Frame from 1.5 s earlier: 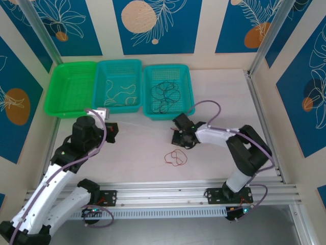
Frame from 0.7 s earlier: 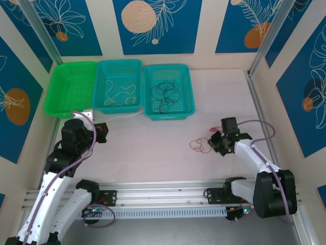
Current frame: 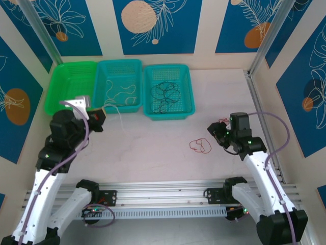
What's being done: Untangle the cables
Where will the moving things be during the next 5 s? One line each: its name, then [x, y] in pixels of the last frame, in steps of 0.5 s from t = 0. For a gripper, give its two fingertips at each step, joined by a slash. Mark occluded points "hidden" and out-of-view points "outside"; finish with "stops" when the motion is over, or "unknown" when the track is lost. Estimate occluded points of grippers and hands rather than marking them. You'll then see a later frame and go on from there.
white cable: [113, 109] [113, 101] [113, 94] [117, 91] stops
loosely looped red cable: [201, 145] [201, 145] [201, 145] [201, 145] [201, 145] [201, 145] [201, 145] [200, 147] [200, 148] [168, 120] [128, 85]
robot's left gripper: [103, 109]/[103, 109] [97, 41]/[97, 41] [98, 57]/[101, 57] [98, 69]/[114, 66] [144, 110]/[156, 113] [169, 145]/[181, 151] [176, 149]/[189, 154] [190, 145]/[202, 148] [196, 150]/[196, 150] [186, 131]/[187, 131] [134, 68]/[134, 68]
robot's right gripper: [209, 129]/[213, 134] [207, 118]/[213, 125] [208, 123]/[215, 131] [209, 124]/[216, 134] [215, 127]/[222, 138] [224, 118]/[231, 128] [228, 121]/[229, 122] [228, 124]/[232, 130] [227, 130]/[232, 137] [226, 129]/[230, 137] [219, 123]/[223, 131]

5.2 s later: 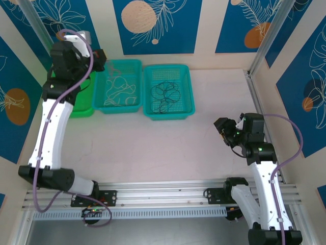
loosely looped red cable: [112, 70] [98, 84] [85, 97] [79, 103] stops
tightly bundled red cable: hidden hidden [224, 124] [224, 124] [224, 121] [212, 117] [191, 113] [174, 112] [129, 86] [97, 94] [77, 99]
robot's left gripper: [104, 52]/[104, 52] [74, 65]/[75, 64] [75, 76]/[83, 69] [122, 94]/[131, 93] [159, 126]/[168, 130] [170, 126]/[180, 131] [181, 112]/[191, 116] [177, 116]/[178, 116] [127, 85]/[128, 85] [80, 85]/[85, 80] [89, 85]/[97, 79]
robot's right gripper: [215, 123]/[220, 130] [214, 124]/[219, 132] [217, 124]/[222, 132] [224, 127]/[231, 137] [226, 126]/[228, 128] [226, 114]/[226, 114] [193, 120]/[193, 120] [181, 120]/[185, 121] [187, 111]/[193, 112] [186, 108]/[192, 110] [174, 113]/[180, 114]

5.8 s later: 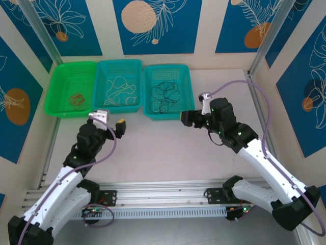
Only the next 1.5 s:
robot's left gripper: [103, 116]/[122, 119] [84, 126]/[103, 124] [95, 120]/[113, 120] [98, 117]/[115, 118]
robot's right gripper: [183, 113]/[196, 111] [213, 119]/[228, 122] [208, 115]/[225, 116] [207, 113]/[223, 113]

